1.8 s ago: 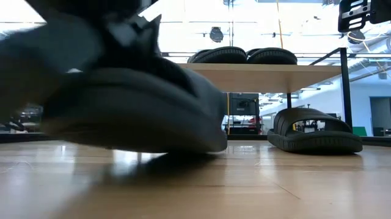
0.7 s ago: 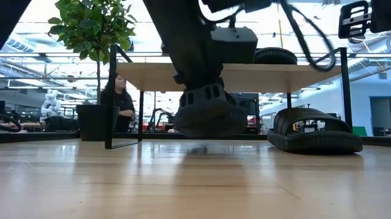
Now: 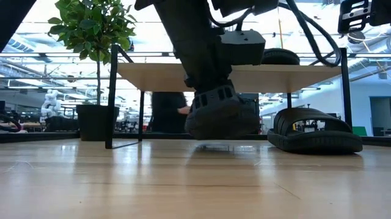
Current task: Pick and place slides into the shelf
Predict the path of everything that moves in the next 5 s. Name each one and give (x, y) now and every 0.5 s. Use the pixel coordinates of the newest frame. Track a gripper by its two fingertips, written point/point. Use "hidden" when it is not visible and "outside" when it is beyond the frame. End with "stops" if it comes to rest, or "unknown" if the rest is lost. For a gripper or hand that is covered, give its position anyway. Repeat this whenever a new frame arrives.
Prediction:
black slide sandal: (224, 117) (232, 118) (237, 131) (235, 132) stops
robot's left gripper: (229, 102)/(229, 103) (234, 106)/(236, 110) (237, 110)/(245, 122) (236, 100)/(243, 114) (237, 94)/(248, 114) (252, 58)/(262, 87) outside/(203, 7) outside (112, 18)/(112, 18) (109, 34)/(118, 29) (112, 45)/(126, 38)
robot's right gripper: outside outside outside outside outside outside outside outside outside outside/(356, 12) (360, 9)/(334, 27)

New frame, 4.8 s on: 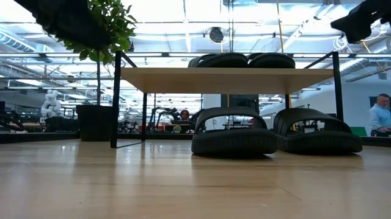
black slide sandal: (219, 63) (219, 63) (219, 63) (219, 63) (219, 63) (220, 64) (224, 62) (227, 58) stops
wooden shelf with black metal frame: (227, 92) (227, 92) (227, 92) (227, 92) (227, 93) (228, 93) (234, 92) (237, 89) (234, 87) stops
robot's left gripper: (108, 37)/(120, 32) (121, 46)/(134, 40) (118, 53)/(130, 51) (118, 55)/(130, 54) (118, 61)/(133, 61) (129, 59)/(142, 58) (139, 58)/(142, 57) (136, 54)/(140, 51) (141, 39)/(142, 31) (139, 47)/(142, 43) (138, 48)/(142, 40)
robot's right gripper: (362, 8)/(334, 25) outside/(354, 22) (363, 8)/(340, 27) (347, 48)/(336, 61) (335, 54)/(327, 65) (332, 59)/(324, 69) (338, 54)/(329, 61) (339, 54)/(331, 60) (340, 53)/(331, 60) (346, 48)/(336, 56) (341, 48)/(328, 57)

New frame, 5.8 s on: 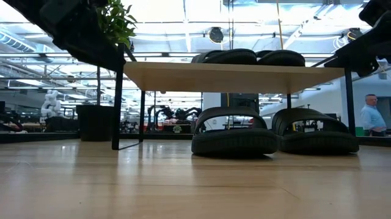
robot's left gripper: (130, 60)/(136, 52) (129, 59)/(134, 50) (122, 53)/(130, 46) (125, 27)/(132, 15) (140, 34)/(141, 22) (140, 42)/(143, 31) stops
robot's right gripper: (338, 65)/(329, 75) (332, 62)/(326, 74) (340, 54)/(330, 69) (341, 55)/(330, 70) (341, 55)/(330, 70) (349, 51)/(335, 67) (358, 53)/(339, 59) (347, 51)/(334, 58) (339, 49)/(331, 56) (370, 35)/(348, 47) (385, 11)/(361, 27)

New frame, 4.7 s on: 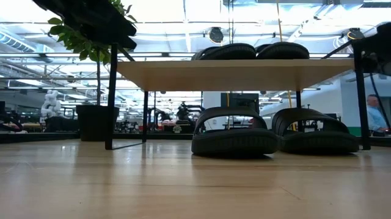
robot's left gripper: (141, 42)/(142, 30) (141, 42)/(142, 30) (153, 10)/outside (184, 2)/outside (203, 36)/(205, 19) (208, 52)/(208, 33) (211, 49)/(208, 28) (213, 46)/(213, 37) (211, 46)/(211, 42) (208, 55)/(206, 35) (212, 54)/(210, 42)
robot's right gripper: (376, 27)/(354, 40) (378, 2)/(357, 17) outside outside outside stops

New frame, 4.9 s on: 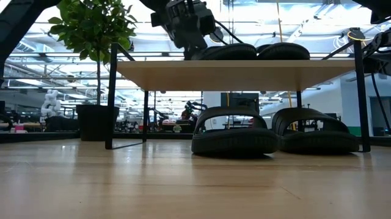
black slide sandal: (225, 54) (222, 51) (190, 50) (186, 48) (193, 48) (198, 48) stops
robot's left gripper: (212, 56)/(210, 41) (209, 41)/(209, 40) (180, 34)/(180, 34) (175, 33)/(175, 33) (187, 24)/(187, 24) (190, 46)/(190, 46) (200, 60)/(193, 50) (204, 58)/(190, 42) (208, 37)/(198, 27) outside outside

